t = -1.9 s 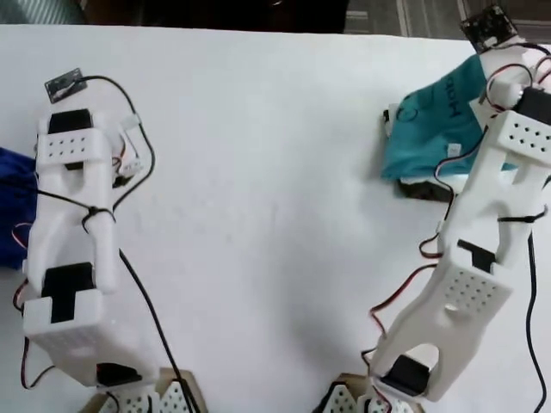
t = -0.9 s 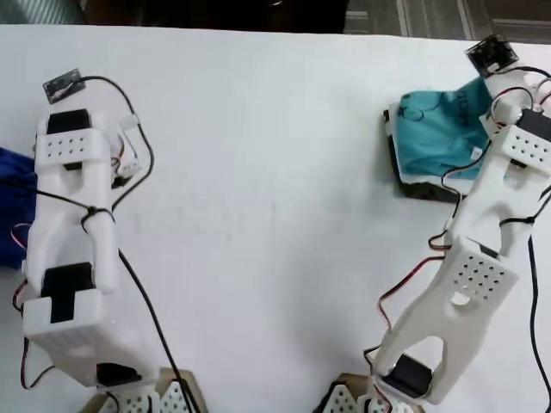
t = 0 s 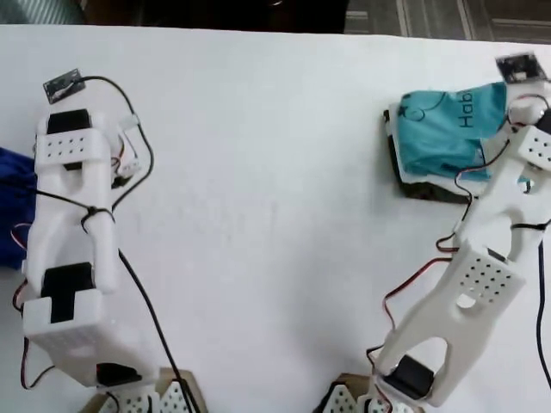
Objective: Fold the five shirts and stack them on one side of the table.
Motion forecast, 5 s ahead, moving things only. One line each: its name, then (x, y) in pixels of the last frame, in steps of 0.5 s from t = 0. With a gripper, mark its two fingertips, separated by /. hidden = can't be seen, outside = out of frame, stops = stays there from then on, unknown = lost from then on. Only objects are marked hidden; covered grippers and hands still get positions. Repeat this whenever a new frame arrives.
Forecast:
left gripper: (102, 189)/(111, 187) (102, 189)/(111, 187) (102, 189)/(111, 187) (98, 190)/(108, 187) (63, 198)/(76, 194) (21, 205)/(37, 197) (19, 198)/(36, 189) (22, 197)/(37, 190) outside outside outside
right gripper: (500, 141)/(518, 147) (510, 149)/(528, 156) (520, 156)/(538, 164) (529, 160)/(547, 168) (489, 145)/(508, 150) (420, 136)/(440, 137) (411, 141)/(430, 141) (407, 141)/(428, 137) (389, 186)/(411, 176) (368, 251)/(388, 239) (363, 281)/(382, 268)

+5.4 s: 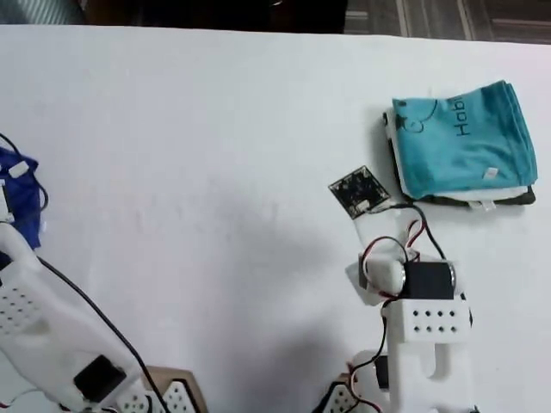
dark blue printed shirt: (12, 209) (41, 203) (91, 174) (188, 184) (205, 193) (195, 199) (184, 201) stops
left gripper: (0, 206)/(4, 203) (58, 183)/(66, 180) (155, 167)/(164, 169) (192, 175)/(203, 179) (167, 197)/(178, 199) (123, 220)/(133, 221) (122, 225)/(136, 227) (184, 208)/(210, 209) (209, 200)/(248, 200) (224, 189)/(260, 190) (228, 189)/(262, 191)
right gripper: (362, 288)/(380, 275) (358, 287)/(376, 275) (365, 300)/(382, 293) stops

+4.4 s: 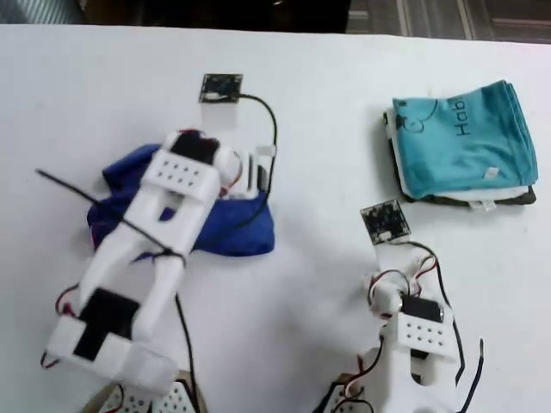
dark blue printed shirt: (182, 201) (182, 201) (182, 201) (182, 201) (182, 201) (182, 201) (179, 200) (162, 197) (144, 199) (135, 202) (127, 204)
left gripper: (223, 189)/(260, 190) (228, 189)/(262, 191) (232, 189)/(263, 191) (237, 188)/(265, 192) (239, 195)/(264, 199) (244, 194)/(255, 197) (239, 180)/(247, 182) (162, 184)/(172, 187) (79, 218)/(88, 219) (56, 231)/(63, 226) (37, 241)/(42, 232)
right gripper: (367, 300)/(384, 293) (367, 300)/(384, 293) (367, 300)/(384, 293) (367, 300)/(384, 293) (367, 300)/(384, 293) (367, 300)/(384, 293) (367, 300)/(384, 293) (362, 286)/(380, 278) (327, 248)/(347, 238) (259, 201)/(279, 188) (196, 164)/(217, 149)

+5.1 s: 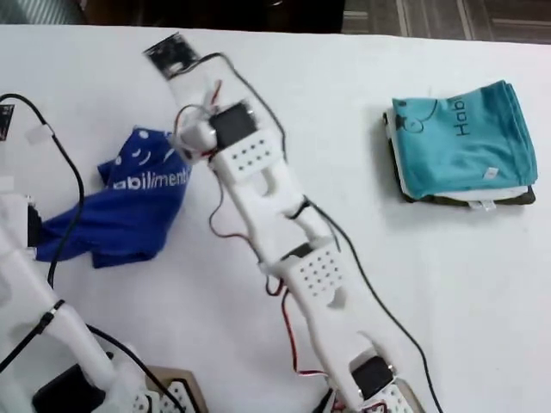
dark blue printed shirt: (127, 204) (118, 212) (113, 219) (130, 210) (163, 189) (222, 167) (260, 187) (263, 217) (254, 237) (252, 243) (263, 246)
left gripper: (37, 241)/(42, 232) (26, 246)/(31, 237) (22, 248)/(27, 239) (30, 244)/(35, 235) (59, 231)/(65, 223) (105, 203)/(112, 197) (138, 197)/(146, 189) (152, 213)/(160, 206) (154, 235)/(162, 230) (149, 257)/(157, 250) (146, 258)/(153, 251)
right gripper: (189, 164)/(209, 150) (164, 194)/(182, 178) (167, 200)/(173, 194) (191, 185)/(198, 179) (228, 155)/(235, 149) (288, 130)/(296, 125) (331, 169)/(340, 164) (342, 231)/(351, 226) (339, 280)/(347, 274) (336, 288)/(345, 281) (350, 256)/(373, 239)

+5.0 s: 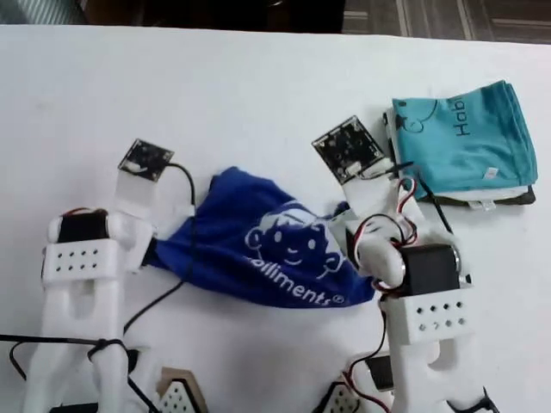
dark blue printed shirt: (263, 246) (264, 246) (265, 246) (263, 246) (263, 246) (261, 225) (265, 195) (303, 184) (344, 227) (349, 241) (355, 255)
left gripper: (146, 258)/(153, 251) (146, 259)/(153, 252) (144, 259)/(152, 252) (136, 259)/(144, 253) (134, 259)/(142, 253) (124, 227)/(133, 221) (113, 175)/(121, 169) (109, 158)/(119, 154) (124, 171)/(134, 168) (185, 183)/(197, 186) (246, 195)/(260, 203)
right gripper: (350, 256)/(373, 239) (295, 211)/(315, 195) (245, 178)/(264, 163) (219, 193)/(235, 178) (217, 193)/(224, 187) (259, 147)/(266, 141) (309, 118)/(318, 114) (371, 116)/(382, 114) (368, 155)/(378, 152) (396, 209)/(405, 207) (423, 263)/(432, 262)

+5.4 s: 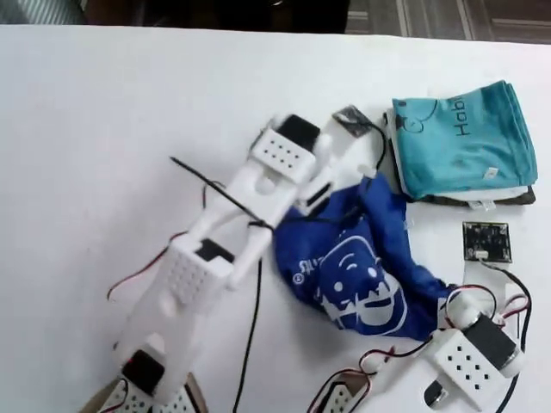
dark blue printed shirt: (359, 266) (333, 259) (307, 253) (281, 246) (249, 255) (224, 262) stops
left gripper: (294, 204)/(310, 218) (249, 211)/(262, 221) (203, 217)/(214, 225) (158, 224)/(165, 228) (117, 254)/(130, 262) (94, 267)/(112, 277) (134, 218)/(158, 220) (168, 186)/(193, 191) (187, 174)/(211, 180) (196, 171)/(215, 177) (199, 174)/(210, 177)
right gripper: (445, 306)/(453, 306) (434, 299)/(443, 300) (423, 293)/(433, 293) (412, 286)/(423, 286) (394, 284)/(410, 282) (378, 283)/(399, 279) (375, 290)/(397, 287) (380, 299)/(400, 298) stops

